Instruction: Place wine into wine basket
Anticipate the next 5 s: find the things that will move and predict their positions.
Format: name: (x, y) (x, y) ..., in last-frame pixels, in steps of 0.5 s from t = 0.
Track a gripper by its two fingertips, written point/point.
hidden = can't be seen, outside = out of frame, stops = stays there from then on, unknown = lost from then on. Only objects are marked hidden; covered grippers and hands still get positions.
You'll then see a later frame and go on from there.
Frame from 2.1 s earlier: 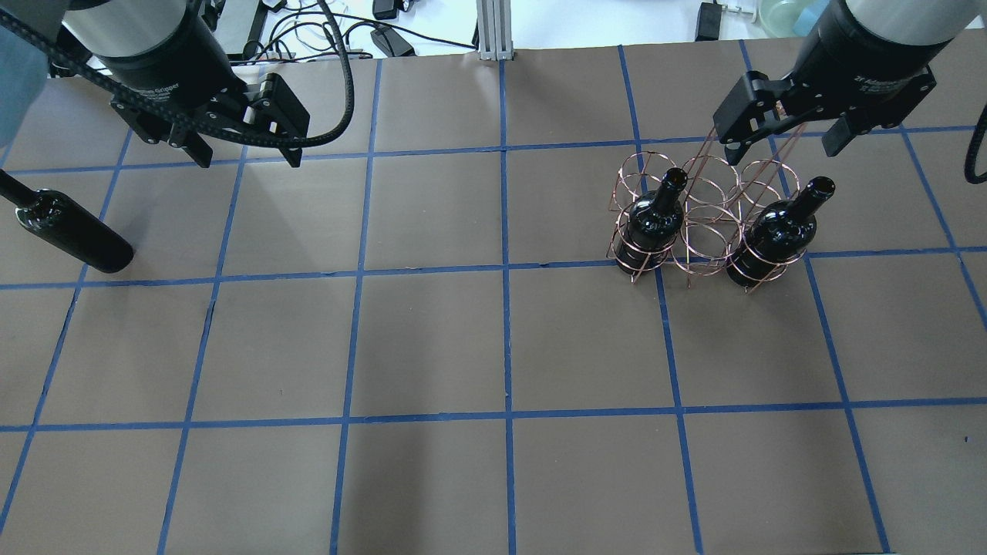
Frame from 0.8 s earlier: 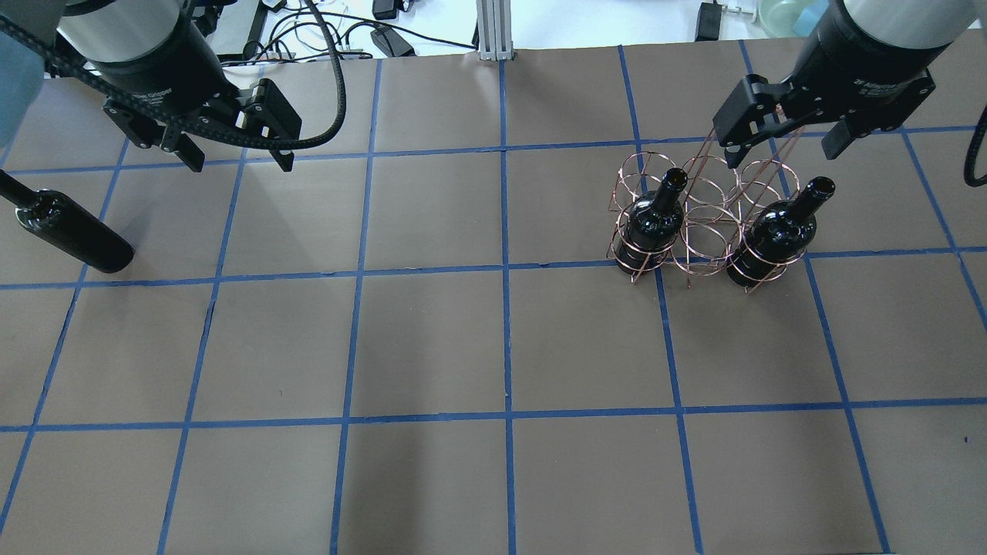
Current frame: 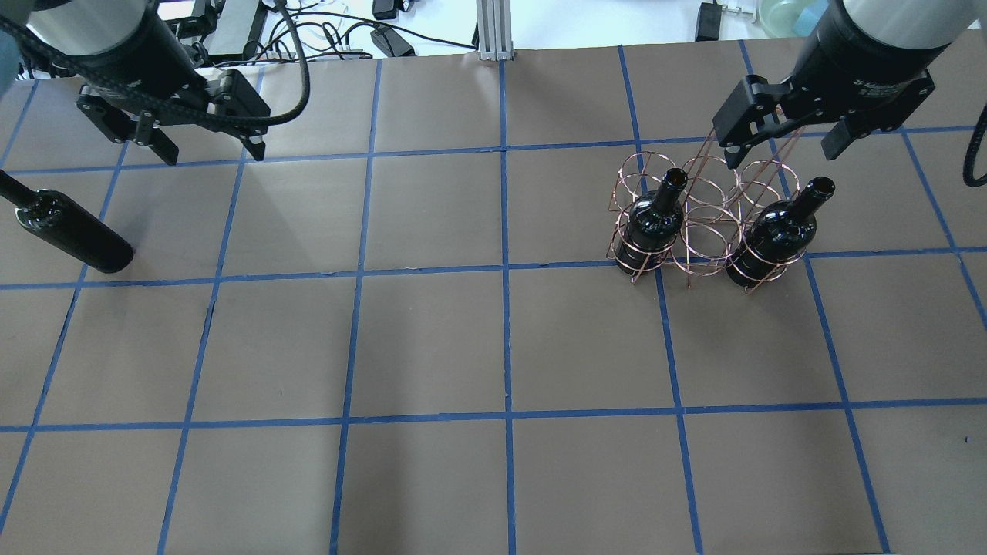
dark wine bottle: (69, 228) (69, 228) (69, 228) (69, 228) (69, 228) (69, 228) (69, 228) (69, 227) (71, 218) (158, 224) (244, 230)
robot's left gripper: (106, 147)/(185, 143) outside/(53, 143) outside outside/(15, 162) outside/(27, 172) outside/(31, 185) outside/(23, 190) outside/(22, 190) (1, 179)/(23, 178) (70, 143)/(94, 142) (182, 159)/(207, 156)

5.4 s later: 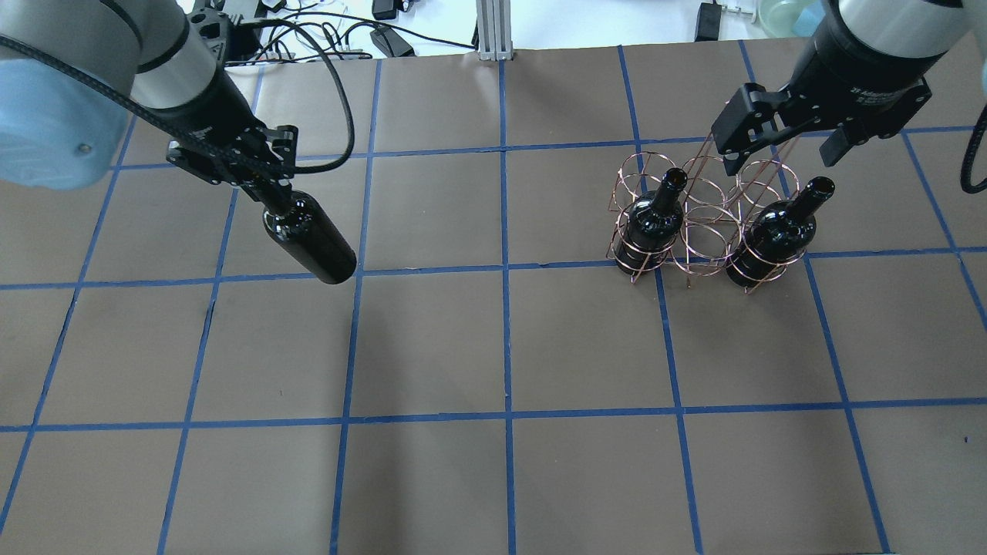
dark wine bottle: (307, 234) (342, 288) (351, 331) (355, 347) (358, 353) (358, 353) (358, 353) (358, 353) (358, 353) (358, 353) hidden
robot's left gripper: (255, 195)/(280, 193) (306, 260)/(331, 260) (313, 299)/(338, 299) (317, 308)/(342, 308) (304, 306)/(351, 306) (266, 248)/(342, 243) (211, 176)/(287, 166) (172, 167)/(244, 152) (127, 154)/(198, 138) (86, 161)/(162, 149) (65, 170)/(145, 160)
robot's right gripper: (732, 167)/(822, 159) (732, 167)/(822, 159) (732, 168)/(822, 160) (731, 169)/(821, 160) (732, 169)/(822, 161) (731, 169)/(821, 162) (699, 162)/(791, 158) (555, 193)/(645, 197) (414, 224)/(497, 236) (338, 264)/(415, 282) (305, 287)/(379, 308)

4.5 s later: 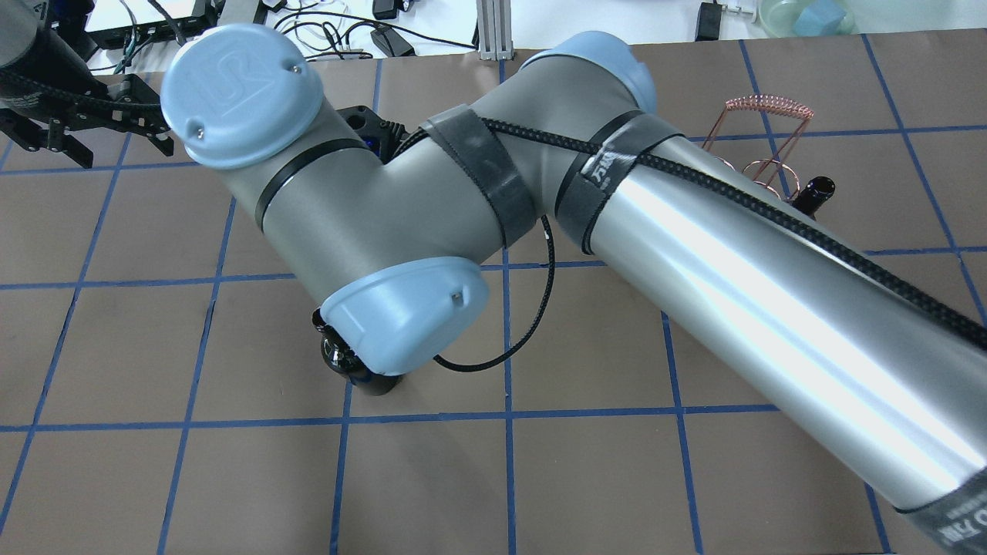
dark wine bottle: (358, 353) hidden hidden hidden hidden hidden hidden hidden (535, 266) (696, 238) (737, 207)
robot's left gripper: (85, 162)/(161, 150) (65, 170)/(144, 160) (66, 173)/(145, 163) (70, 178)/(148, 168) (71, 179)/(149, 169) (73, 182)/(151, 173) (72, 183)/(151, 174) (104, 176)/(183, 171) (136, 164)/(215, 163) (154, 166)/(232, 165) (167, 176)/(244, 175)
robot's right gripper: (335, 266)/(411, 284) (304, 288)/(377, 309) (301, 308)/(370, 328) (307, 319)/(374, 338) (312, 324)/(368, 340) (325, 336)/(351, 344) (325, 329)/(350, 336) (355, 284)/(382, 292) (519, 220)/(551, 226) (701, 183)/(738, 185) (795, 135)/(830, 138)

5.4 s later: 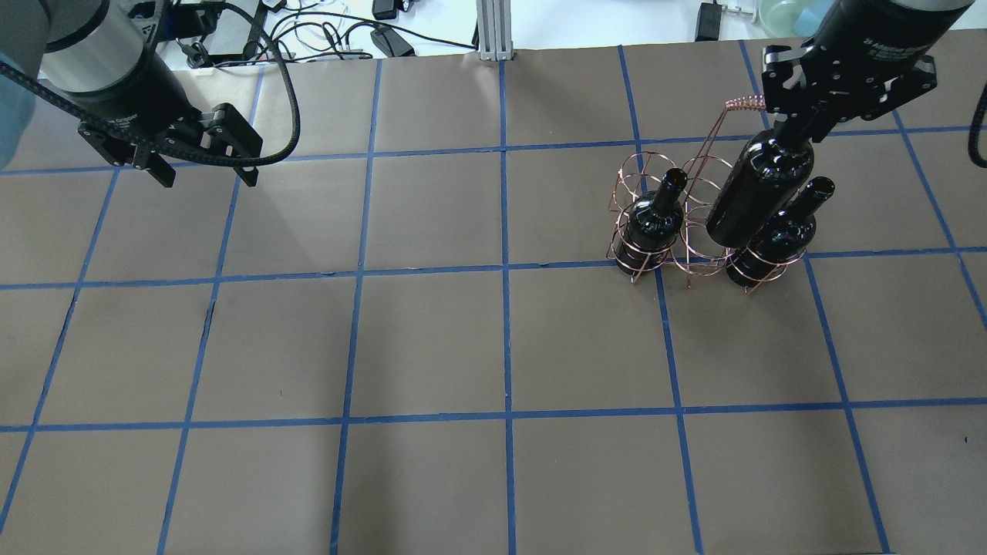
dark wine bottle: (760, 185) (744, 178) (737, 181) (734, 188) (731, 195) (724, 205) (716, 218) stops
robot's right gripper: (783, 132)/(815, 134) (762, 126)/(792, 129) (756, 130)/(785, 133) (752, 141)/(780, 143) (748, 149)/(776, 151) (740, 157)/(767, 158) (729, 176)/(754, 177) (722, 187)/(747, 188) (718, 180)/(754, 182) (707, 132)/(788, 137) (646, 145)/(733, 151)

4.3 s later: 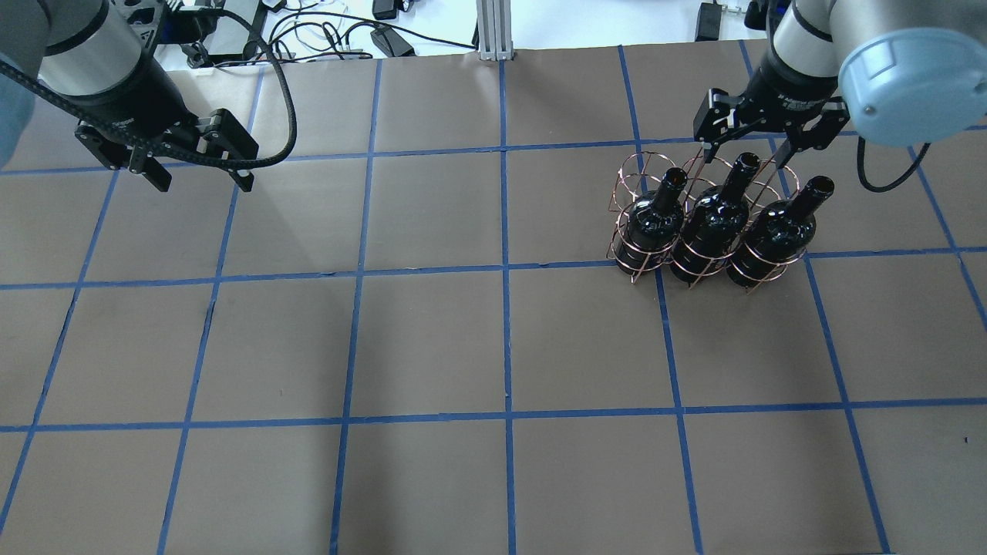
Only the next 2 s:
robot's right gripper: (713, 153)/(779, 158) (674, 135)/(760, 142) (643, 146)/(731, 149) (660, 143)/(747, 139) (671, 140)/(760, 135)

